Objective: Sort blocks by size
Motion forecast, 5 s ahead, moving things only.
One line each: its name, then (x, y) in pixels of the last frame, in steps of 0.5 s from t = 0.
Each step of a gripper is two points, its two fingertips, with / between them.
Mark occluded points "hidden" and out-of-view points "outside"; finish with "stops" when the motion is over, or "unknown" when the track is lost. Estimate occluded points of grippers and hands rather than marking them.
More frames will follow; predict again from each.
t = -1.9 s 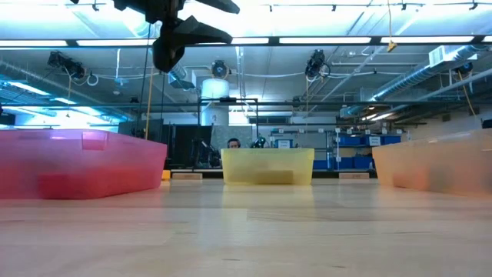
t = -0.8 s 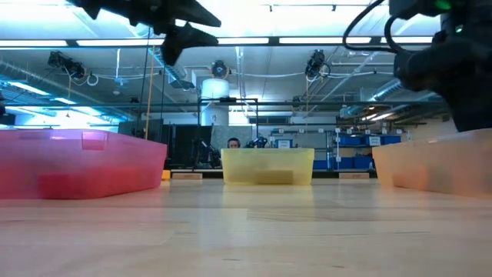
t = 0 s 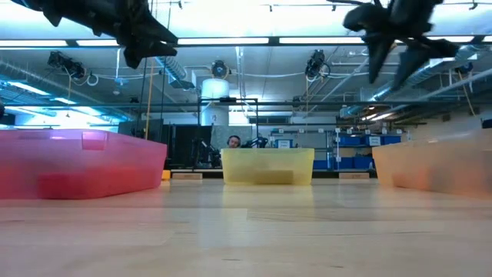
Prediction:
green block: hidden hidden hidden hidden hidden hidden (369, 156) (339, 105) (277, 67) (209, 54) (150, 87)
robot's left gripper: (177, 51)/(178, 39) (177, 59)/(179, 49) (174, 65)/(178, 56) (173, 67)/(177, 58) (170, 70)/(175, 62) (169, 71)/(174, 64) (169, 71)/(174, 64) (171, 65)/(176, 57) stops
robot's right gripper: (376, 88)/(398, 95) (374, 108)/(398, 109) (384, 142)/(416, 137) (421, 172)/(455, 161) (396, 181)/(427, 176) (375, 178)/(396, 180) (368, 167)/(389, 170) (330, 110)/(346, 121) (263, 49)/(271, 68) (192, 46)/(201, 62) (131, 80)/(144, 92)

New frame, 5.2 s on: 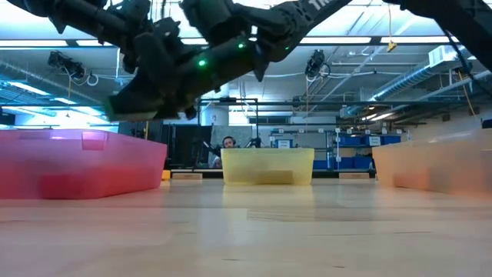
robot's left gripper: (175, 62)/(178, 53) (174, 65)/(177, 57) (174, 64)/(178, 56) (174, 66)/(177, 57) (172, 69)/(176, 61) (161, 100)/(171, 93) (177, 134)/(190, 131) (168, 150)/(183, 147) (165, 149)/(179, 146) (164, 149)/(180, 147) (155, 153)/(177, 150)
robot's right gripper: (113, 103)/(128, 114) (101, 116)/(120, 129) (101, 118)/(124, 134) (135, 88)/(152, 103) (222, 94)/(222, 94) (304, 73)/(304, 73) (331, 48)/(331, 49) (337, 55)/(337, 56) stops

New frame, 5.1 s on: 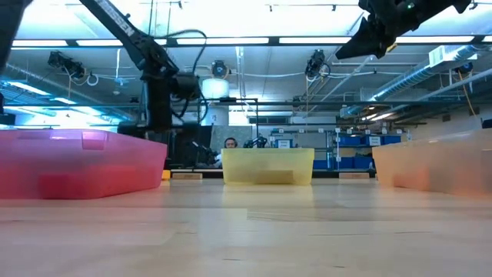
orange block: (161, 175) (164, 166) (166, 158) (157, 140) (130, 107) hidden hidden hidden hidden hidden hidden
robot's left gripper: (153, 159)/(175, 158) (152, 182)/(175, 181) (158, 180)/(170, 180) (174, 141)/(183, 144) (143, 113)/(148, 112) (65, 132)/(74, 130) (55, 127)/(68, 123) outside outside outside outside

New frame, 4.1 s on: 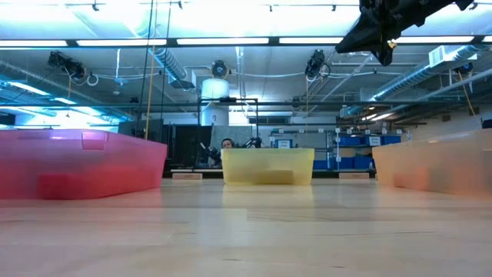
robot's right gripper: (336, 51)/(336, 52) (336, 51)/(336, 52) (336, 51)/(336, 52) (336, 51)/(336, 52) (336, 51)/(336, 52) (335, 52)/(336, 53) (326, 70)/(326, 71) (321, 49)/(321, 50) (323, 40)/(323, 41) stops

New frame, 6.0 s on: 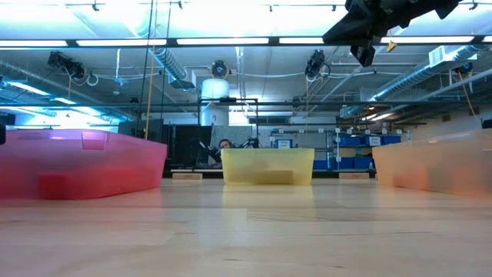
robot's left gripper: outside outside outside outside outside outside outside outside outside (37, 85)/(33, 74) (54, 124)/(62, 122)

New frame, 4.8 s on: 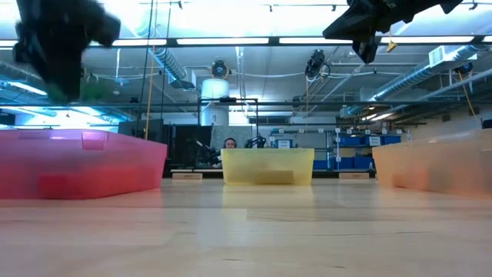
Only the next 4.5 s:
robot's left gripper: (69, 98)/(74, 94) (55, 135)/(68, 133) (81, 133)/(98, 125) (104, 132)/(115, 127) (138, 125)/(143, 122) (157, 116)/(161, 109) (158, 115)/(166, 106) stops
robot's right gripper: (323, 36)/(323, 37) (323, 36)/(323, 37) (319, 29)/(319, 31) (345, 10)/(345, 10) (424, 32)/(424, 32) outside outside outside outside outside

